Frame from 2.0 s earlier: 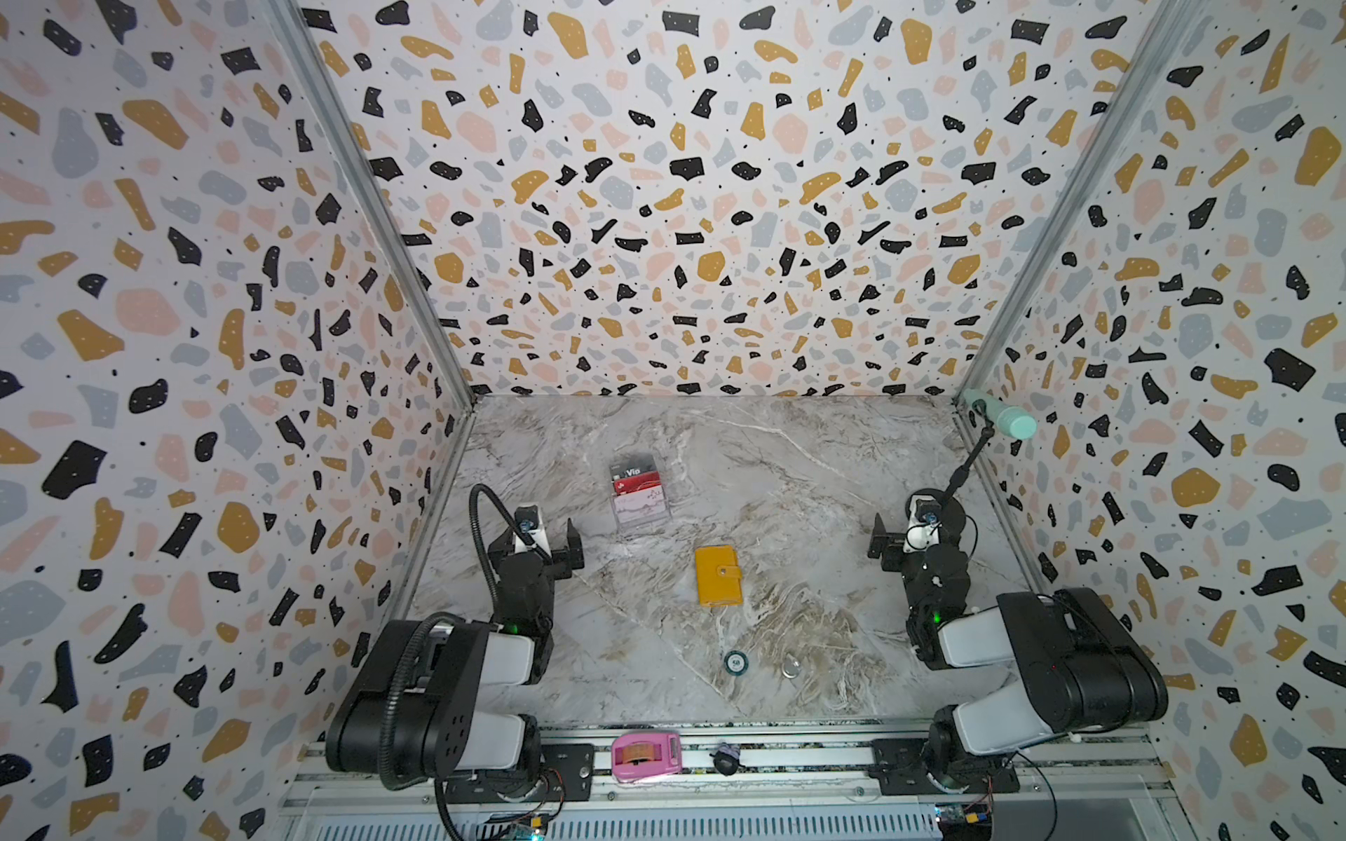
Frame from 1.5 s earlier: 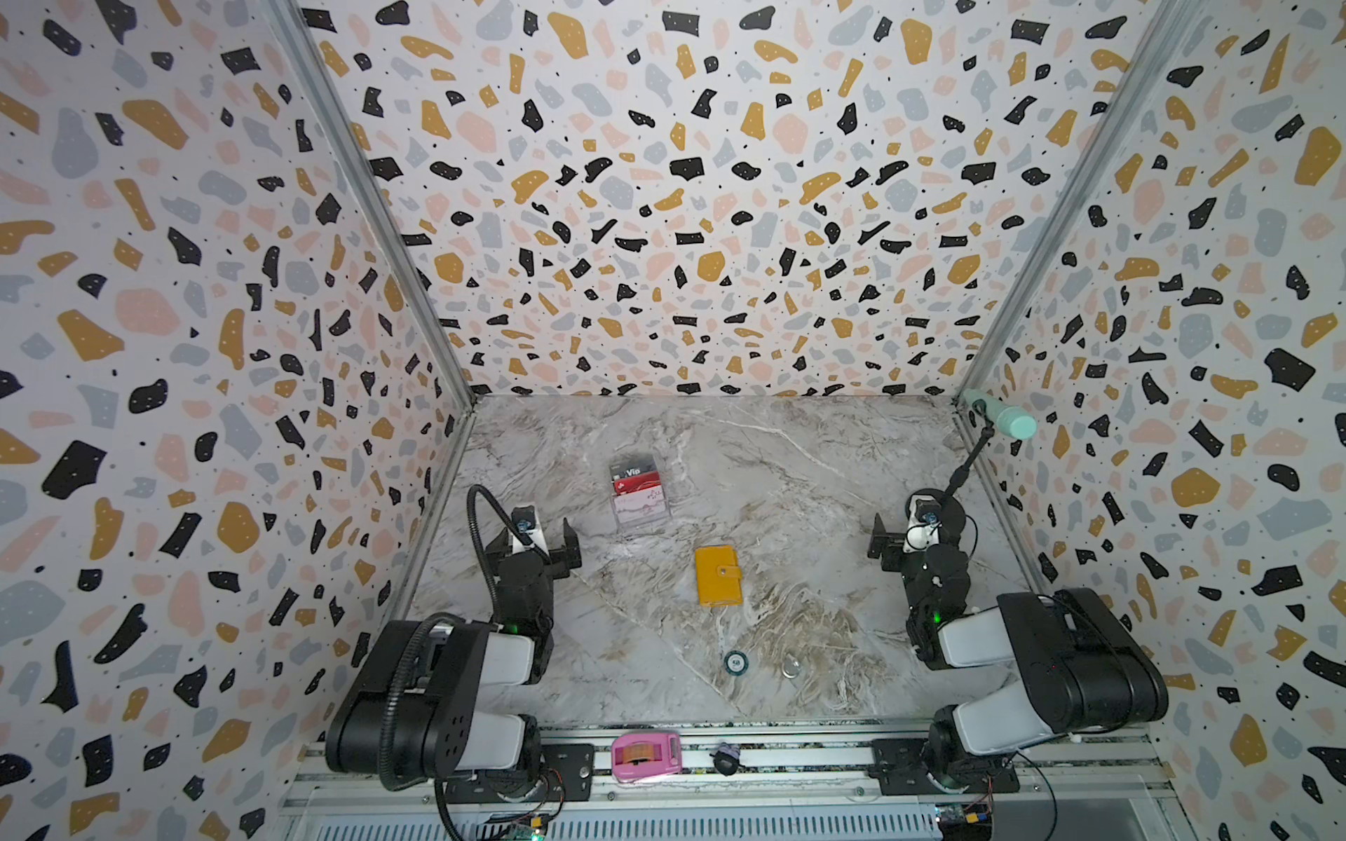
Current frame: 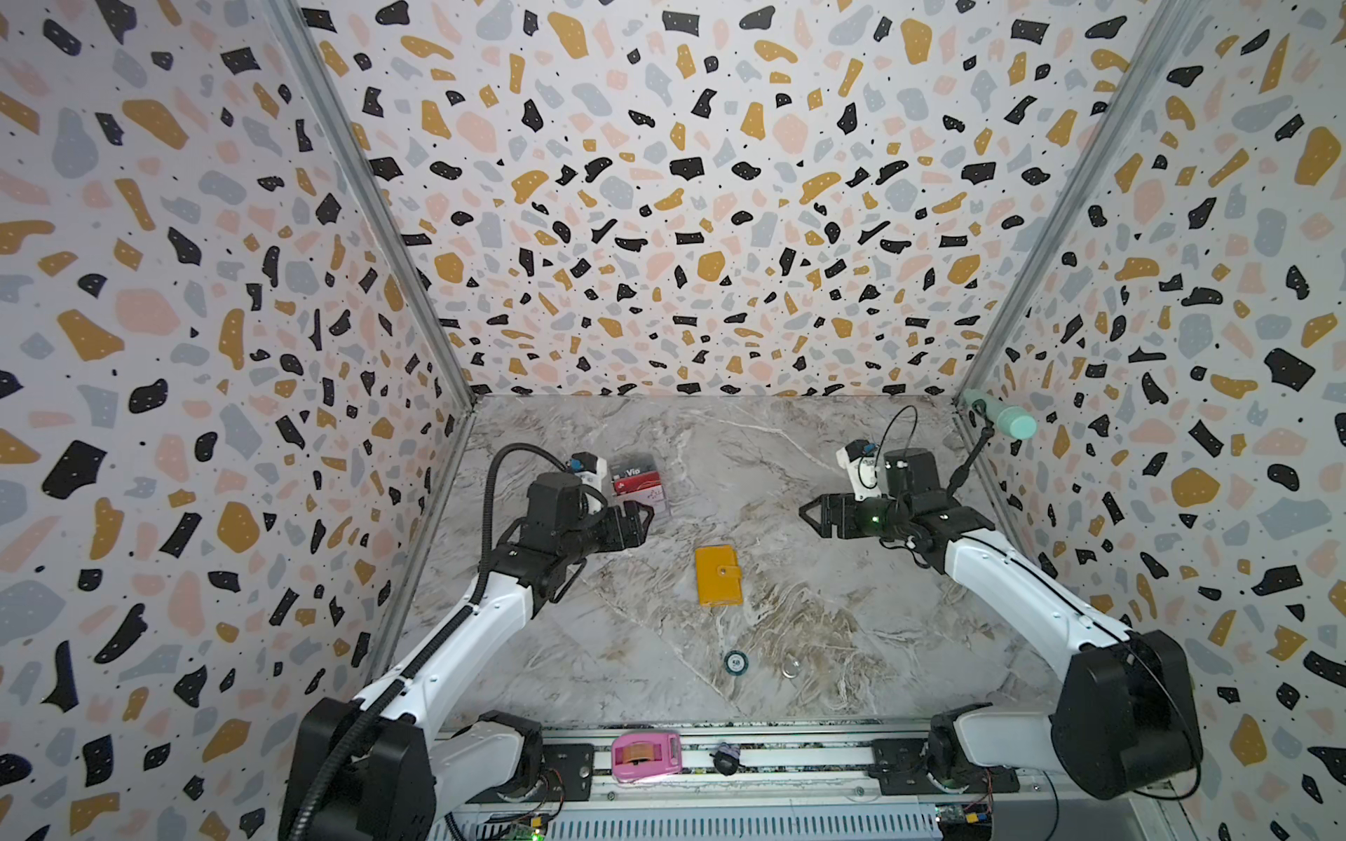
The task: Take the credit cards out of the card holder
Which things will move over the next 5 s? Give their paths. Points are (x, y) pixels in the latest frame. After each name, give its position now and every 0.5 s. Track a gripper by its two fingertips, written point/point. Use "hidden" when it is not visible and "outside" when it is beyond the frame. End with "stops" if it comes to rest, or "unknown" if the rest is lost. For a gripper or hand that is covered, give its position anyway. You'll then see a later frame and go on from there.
yellow card holder: (719, 574) (719, 574) (719, 574) (719, 574) (718, 574) (715, 574) (713, 574) (715, 570) (715, 558) (710, 551) (704, 547)
robot's left gripper: (614, 519)/(652, 514) (663, 561)/(694, 556) (679, 576)/(706, 570) (692, 584)/(714, 578) (699, 584)/(719, 578) (708, 587)/(722, 582) (712, 587)/(720, 584) (713, 581)/(718, 580) (712, 568)/(716, 568) (710, 558)/(714, 558) (702, 558)/(707, 558)
robot's right gripper: (797, 515)/(829, 513) (765, 545)/(789, 544) (745, 560)/(761, 560) (736, 574)/(747, 574) (734, 579)/(741, 579) (731, 580)/(734, 581) (731, 581)/(734, 582) (736, 564)/(745, 564) (716, 546)/(733, 545) (713, 544)/(729, 543) (705, 545)/(716, 544)

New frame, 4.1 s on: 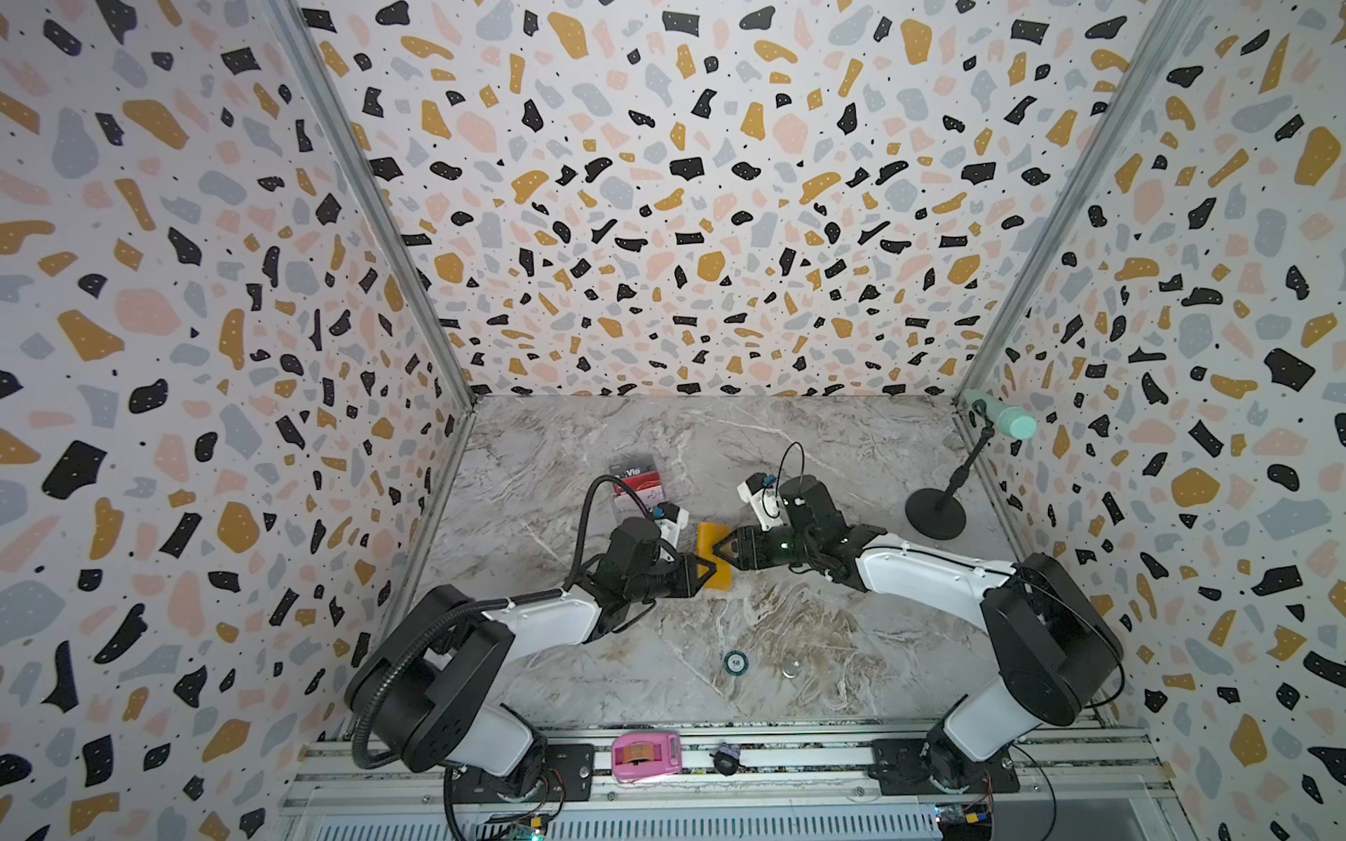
yellow card holder: (715, 555) (709, 550) (704, 546) (701, 545) (703, 543) (712, 534) (722, 516) (727, 502) stops
robot's left gripper: (711, 565)/(716, 565) (709, 558)/(714, 558) (701, 559)/(706, 559) (699, 557)/(704, 557) (701, 554)/(706, 554) (709, 547)/(714, 547) (718, 529)/(720, 530) (720, 518)/(722, 519) stops
robot's right gripper: (715, 547)/(732, 545) (711, 544)/(726, 543) (705, 546)/(714, 545) (710, 541)/(713, 541) (718, 539)/(719, 539) (743, 531)/(746, 531) (759, 528)/(764, 527) (765, 530)/(773, 525) (764, 519)/(766, 512) (758, 516)/(759, 510) (748, 512)/(749, 508)

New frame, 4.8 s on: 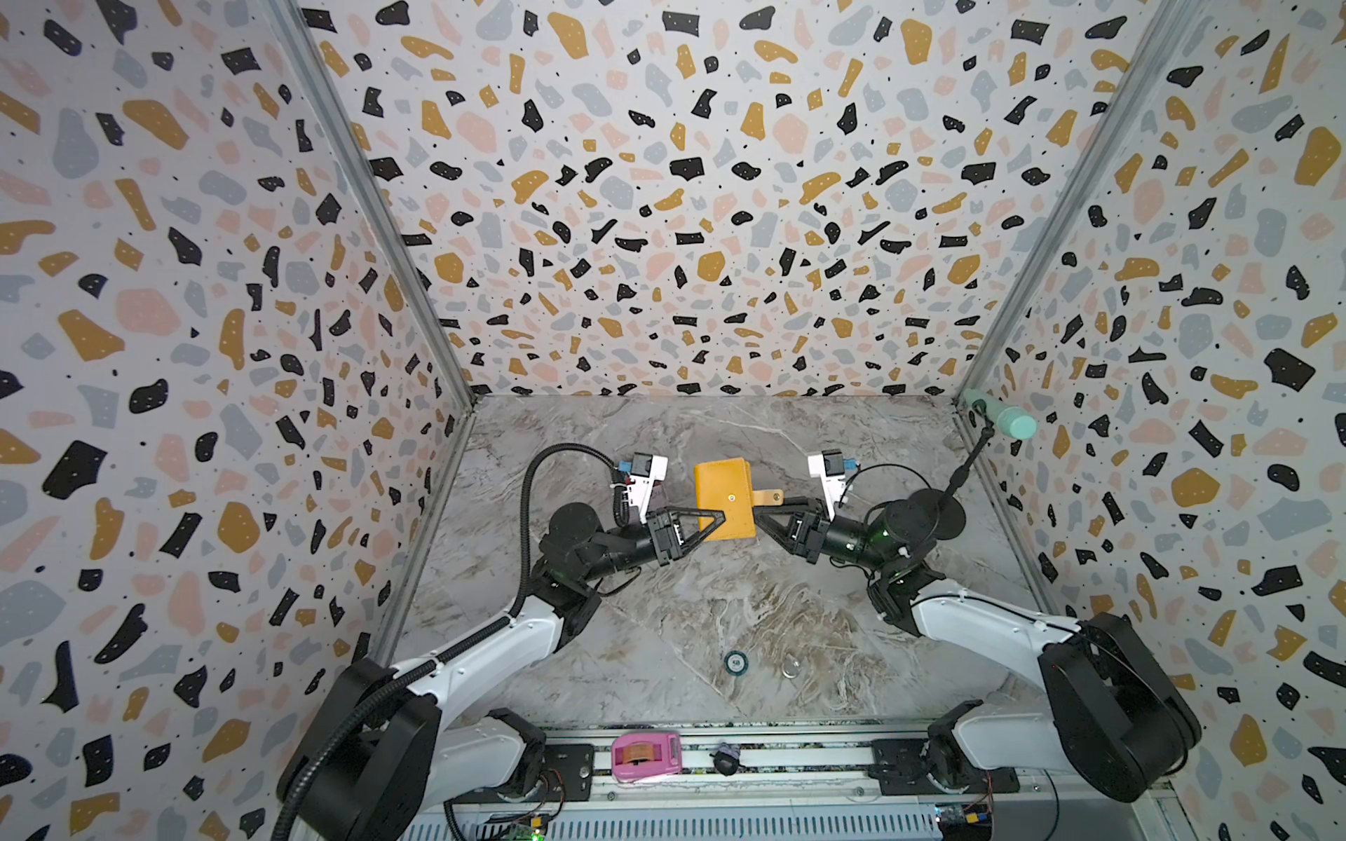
yellow card holder: (726, 498) (723, 498) (720, 498) (722, 499) (724, 503) (716, 507) (711, 516) (708, 532) (706, 552) (705, 576) (704, 582)
robot's left gripper: (721, 518)/(722, 519) (720, 517)/(721, 518) (718, 517)/(720, 519) (686, 510)/(706, 516) (684, 513)/(708, 521) (696, 523)/(705, 524) (692, 533)/(693, 533) (686, 550)/(687, 550) (678, 577)/(679, 577) (675, 600)/(676, 600) (667, 601)/(672, 601)
robot's right gripper: (749, 514)/(750, 509) (747, 511)/(747, 508) (747, 510)/(747, 510) (747, 512)/(747, 511) (746, 514)/(746, 514) (740, 517)/(740, 517) (736, 520)/(737, 520) (737, 534)/(738, 534) (738, 558)/(738, 558) (738, 580)/(739, 580) (744, 580)/(748, 580)

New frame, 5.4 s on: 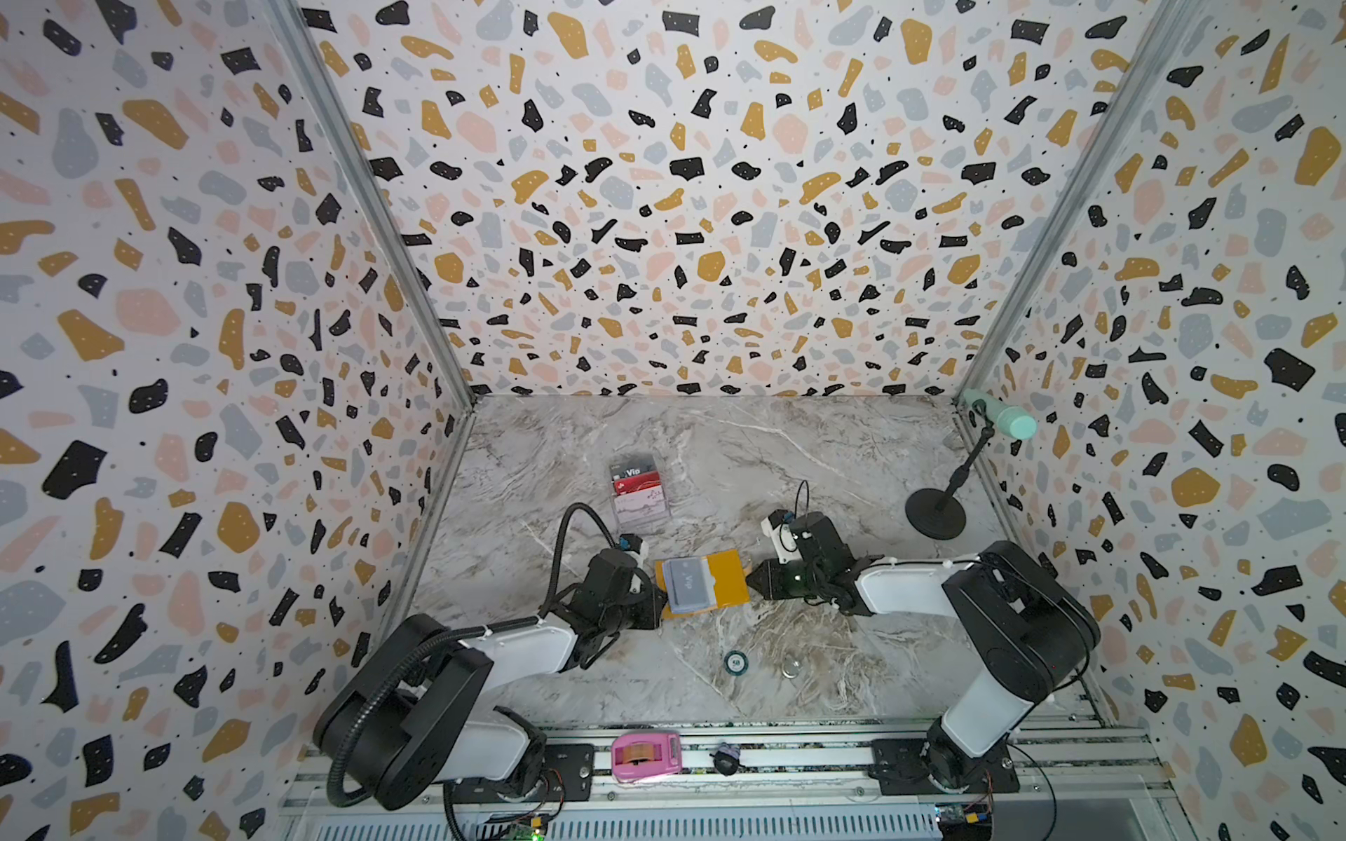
robot's right gripper: (749, 577)/(754, 577) (752, 562)/(762, 562) (722, 552)/(732, 549) (694, 566)/(713, 558) (682, 578)/(706, 565) (678, 588)/(704, 571) (673, 592)/(701, 573) (679, 585)/(701, 571) (689, 579)/(713, 565) (708, 574)/(726, 566) (732, 570)/(747, 564)

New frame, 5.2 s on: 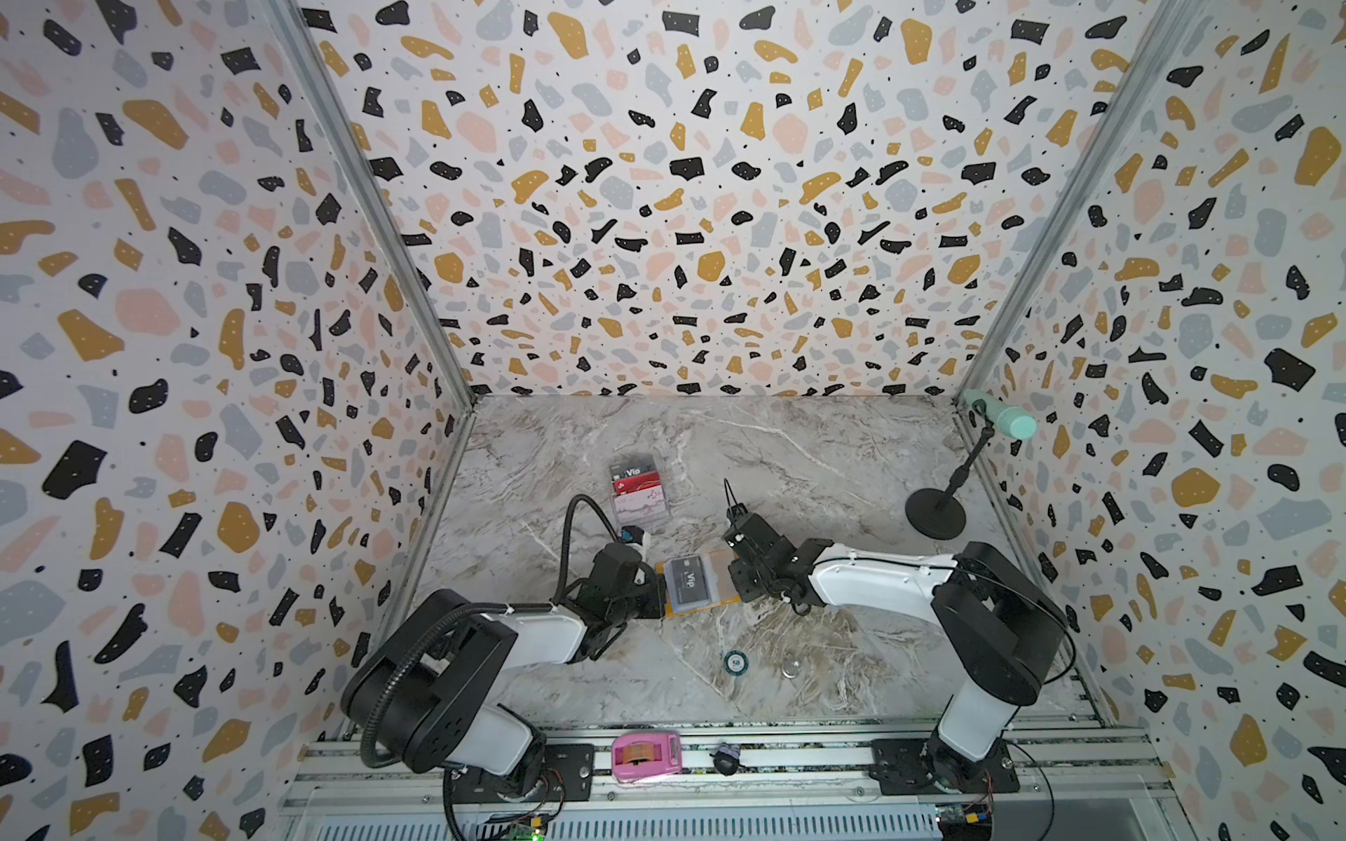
robot's right gripper: (741, 569)/(756, 562) (712, 559)/(729, 552) (697, 572)/(711, 570) (696, 575)/(707, 575) stops

